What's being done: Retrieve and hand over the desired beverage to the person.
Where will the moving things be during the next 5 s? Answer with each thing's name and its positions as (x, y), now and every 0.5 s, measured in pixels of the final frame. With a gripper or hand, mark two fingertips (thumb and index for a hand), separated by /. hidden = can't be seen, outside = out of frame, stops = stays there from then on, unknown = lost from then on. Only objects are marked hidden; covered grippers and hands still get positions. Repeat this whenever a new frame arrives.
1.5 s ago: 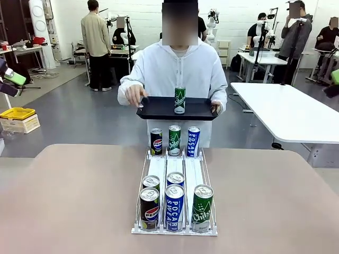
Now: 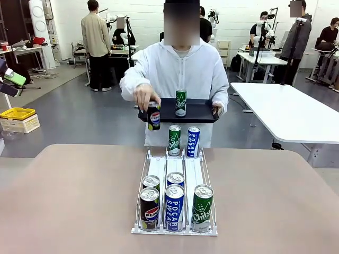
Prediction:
black Pepsi can: (154, 116) (155, 122) (157, 127) (158, 132) (157, 136) (157, 140) stops
hand on the left: (159, 104)/(146, 110) (161, 109)/(148, 115) (162, 115)/(150, 121) (162, 119)/(151, 124) (151, 114)/(145, 119) (141, 109)/(139, 115) (135, 106)/(136, 113) (135, 106)/(136, 113) (135, 105)/(136, 113) stops
robot's left gripper: (24, 84)/(18, 94) (24, 84)/(18, 94) (24, 84)/(18, 94) (24, 84)/(18, 94) (24, 84)/(18, 94) (24, 84)/(18, 94) (24, 84)/(18, 94) (24, 84)/(18, 94) (24, 84)/(18, 94) (33, 89)/(27, 97) (106, 156)/(97, 152)

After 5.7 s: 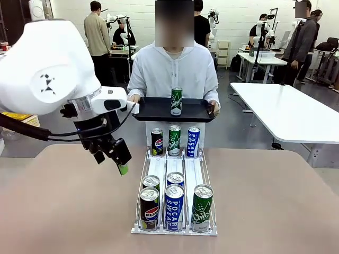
robot's left gripper: (125, 172)/(104, 162) (124, 174)/(103, 163) (124, 173)/(103, 163) (127, 182)/(106, 167) (137, 201)/(117, 179) (142, 198)/(121, 177) (143, 200)/(121, 178) (147, 206)/(120, 186) (150, 208)/(119, 194) (151, 208)/(118, 200) (151, 204)/(118, 200)

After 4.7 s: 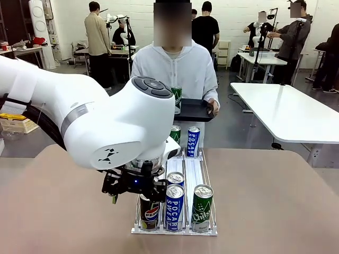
black Pepsi can: (150, 209) (150, 209) (150, 209) (150, 209) (150, 209) (150, 209) (150, 209) (150, 209) (149, 209) (148, 209) (150, 167)
robot's left gripper: (151, 206)/(118, 200) (150, 203)/(118, 201) (153, 206)/(121, 205) (158, 206)/(126, 206) (159, 205)/(128, 206) (161, 202)/(131, 202) (161, 202)/(130, 202) (161, 200)/(134, 200) (159, 200)/(139, 200) (158, 200)/(140, 200) (162, 183)/(142, 182)

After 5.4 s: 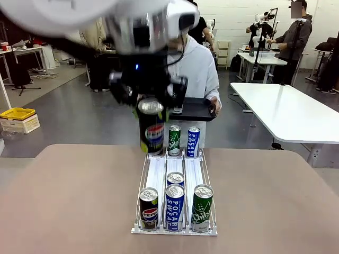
black serving tray: (175, 108) (175, 112) (175, 116) (175, 124) (174, 128) (174, 130) (176, 132) (177, 134) (176, 140) stops
green Chilsung can: (178, 99) (178, 103) (178, 107) (178, 114) (178, 118) (178, 119) (180, 121) (182, 124) (180, 131) stops
black Pepsi can: (151, 126) (154, 121) (156, 116) (157, 114) (157, 114) (156, 114) (149, 116) (140, 126) (135, 135) stops
hand on the left: outside outside (127, 109)/(127, 120) (124, 114)/(124, 125) (123, 118)/(123, 130) (122, 119)/(122, 131) (124, 120)/(124, 132) (124, 122)/(125, 135) (122, 128)/(123, 141) (120, 129)/(121, 142) (120, 130)/(120, 143)
hand on the right: (211, 101)/(211, 112) (214, 103)/(217, 115) (216, 105)/(222, 119) (217, 113)/(225, 127) (217, 117)/(225, 132) (217, 118)/(226, 134) (220, 120)/(228, 136) (221, 123)/(229, 138) (220, 131)/(229, 146) stops
robot's left gripper: (166, 121)/(142, 118) (170, 106)/(146, 103) (171, 105)/(147, 102) (171, 105)/(147, 102) (171, 105)/(147, 102) (171, 106)/(147, 102) (160, 103)/(140, 103) (148, 116)/(130, 118) (144, 126)/(127, 128) (146, 125)/(128, 127) (147, 125)/(126, 127)

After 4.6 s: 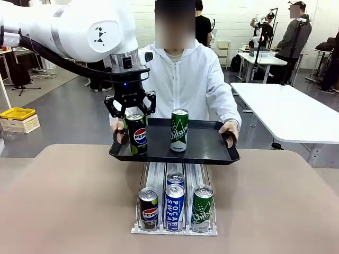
black serving tray: (175, 141) (174, 143) (174, 144) (175, 140) (179, 130) (200, 118) (220, 107) (239, 99) (253, 102) (270, 106) (288, 114)
green Chilsung can: (179, 130) (179, 132) (179, 134) (179, 130) (183, 119) (205, 108) (227, 96) (248, 88) (263, 92) (276, 97) (293, 105)
black Pepsi can: (137, 134) (136, 135) (138, 139) (139, 134) (147, 123) (178, 113) (209, 102) (240, 95) (268, 100) (287, 105) (308, 114)
hand on the left: (120, 129)/(120, 142) (120, 130)/(120, 143) (121, 132)/(121, 145) (122, 128)/(122, 140) (130, 118)/(131, 130) (159, 111)/(161, 122) (187, 104)/(192, 113) (217, 100)/(223, 107) (252, 108)/(253, 113) (280, 116)/(275, 121) (303, 125)/(303, 132)
hand on the right: (220, 132)/(229, 146) (220, 133)/(229, 148) (220, 134)/(229, 149) (220, 130)/(229, 145) (219, 119)/(227, 133) (223, 106)/(229, 118) (228, 94)/(231, 102) (235, 85)/(236, 90) (252, 90)/(248, 93) (259, 94)/(256, 98) (273, 102)/(268, 105)
robot's left gripper: (146, 125)/(129, 127) (148, 125)/(124, 127) (151, 125)/(123, 126) (151, 125)/(123, 126) (155, 120)/(126, 122) (154, 122)/(119, 120) (136, 146)/(100, 143) (136, 148)/(100, 145) (136, 147)/(100, 144) (135, 141)/(101, 141) (86, 78)/(68, 90)

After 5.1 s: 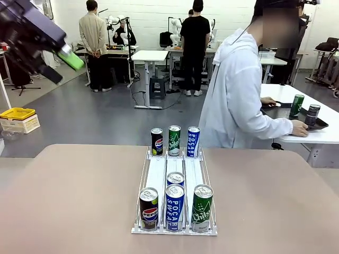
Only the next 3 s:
hand on the left: (308, 126)/(308, 134) (312, 126)/(315, 133) stops
robot's left gripper: (79, 66)/(62, 80) (57, 51)/(38, 66) (52, 62)/(34, 75) (50, 80)/(39, 91) stops

